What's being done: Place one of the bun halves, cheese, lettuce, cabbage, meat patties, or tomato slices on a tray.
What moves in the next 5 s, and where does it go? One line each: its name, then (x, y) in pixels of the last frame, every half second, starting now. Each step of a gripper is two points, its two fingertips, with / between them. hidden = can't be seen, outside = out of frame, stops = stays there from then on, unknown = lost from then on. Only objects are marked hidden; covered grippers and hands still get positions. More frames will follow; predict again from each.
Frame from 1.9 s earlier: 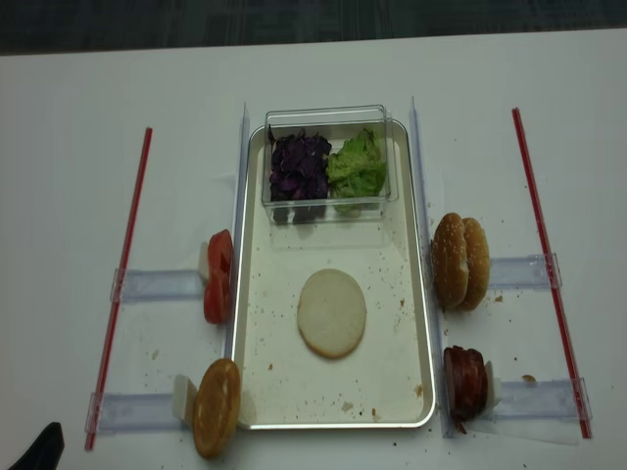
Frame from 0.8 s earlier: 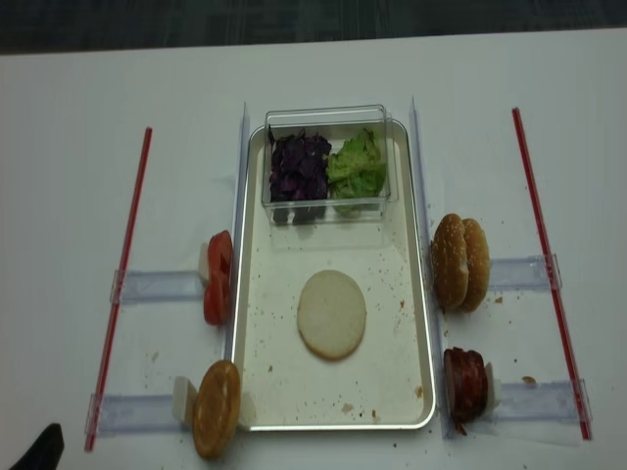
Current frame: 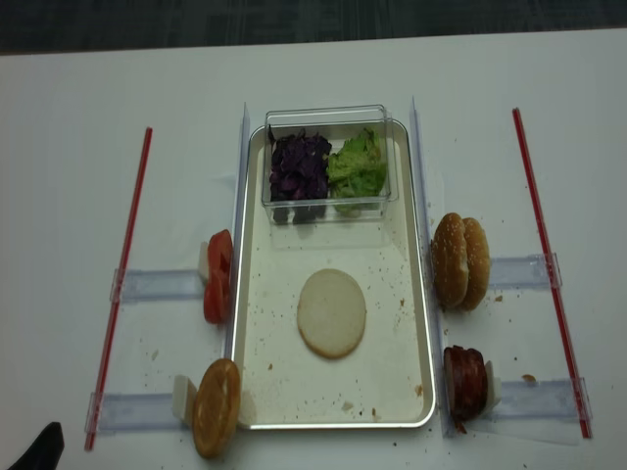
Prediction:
right gripper: outside outside outside outside (470, 118)/(527, 120) (424, 129)/(480, 116) (365, 149)/(417, 128) (331, 164)/(380, 139) (329, 172)/(376, 148) (328, 180)/(371, 156) (331, 184)/(367, 163)

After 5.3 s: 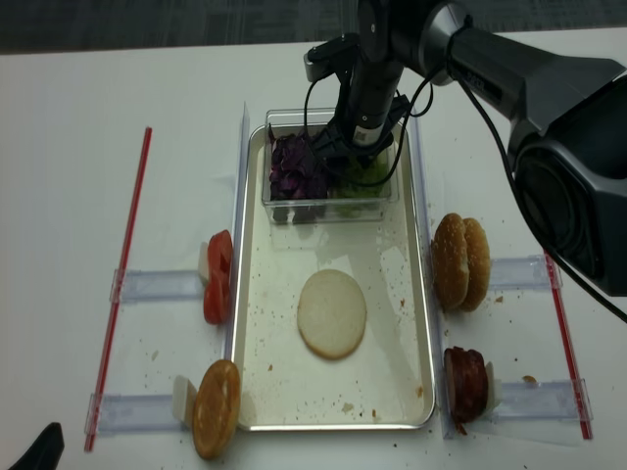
green lettuce leaf: (356, 164) (357, 166) (358, 166) (358, 166) (357, 162) (356, 150) (354, 140) (341, 151) (318, 200) (328, 265) (341, 302)
right gripper: (335, 185)/(365, 166) (342, 179)/(356, 171) (347, 175)/(353, 173) (347, 172)/(353, 170) (347, 158)/(352, 156) (344, 138)/(350, 136) (342, 126)/(347, 125) (328, 141)/(334, 140) (303, 193)/(309, 191) (313, 256)/(318, 254) (325, 293)/(331, 291)

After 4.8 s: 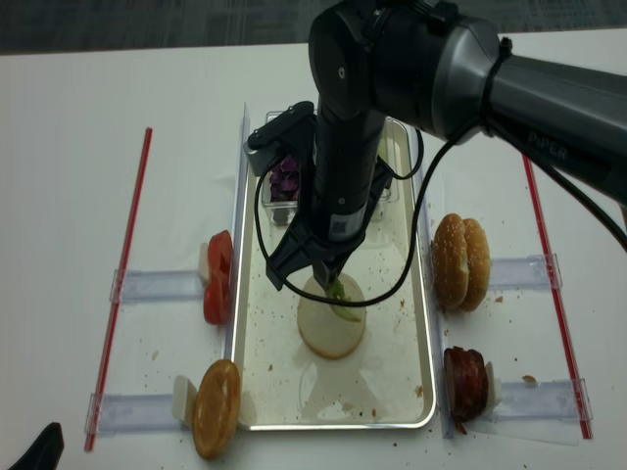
green lettuce leaf: (340, 298) (341, 306) (340, 315) (337, 316) (334, 315) (331, 312) (326, 309) (322, 307) (315, 309) (309, 312) (305, 313)
right gripper: (324, 289)/(330, 287) (326, 298)/(331, 296) (324, 307)/(330, 305) (321, 308)/(327, 305) (317, 311)/(331, 301) (313, 318)/(340, 292) (311, 326)/(348, 286) (307, 327)/(353, 276) (299, 311)/(346, 260) (292, 294)/(340, 243) (299, 264)/(349, 217)

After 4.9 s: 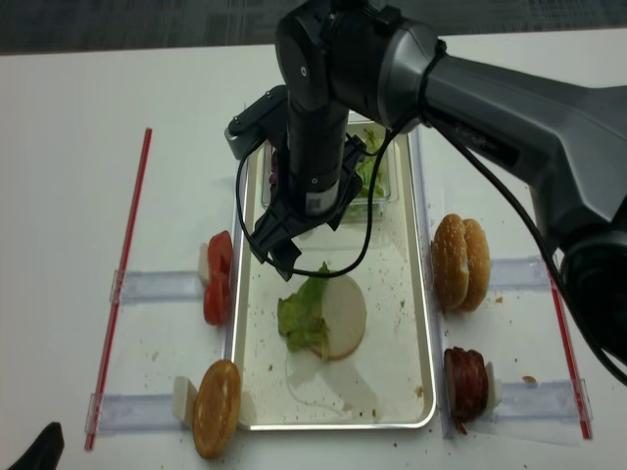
right gripper: (286, 281)/(335, 230) (341, 210)/(394, 174) (396, 140)/(453, 119) (446, 110)/(507, 98) (491, 95)/(554, 86) (513, 83)/(576, 77) (534, 96)/(600, 90) (550, 122)/(620, 117) outside outside outside

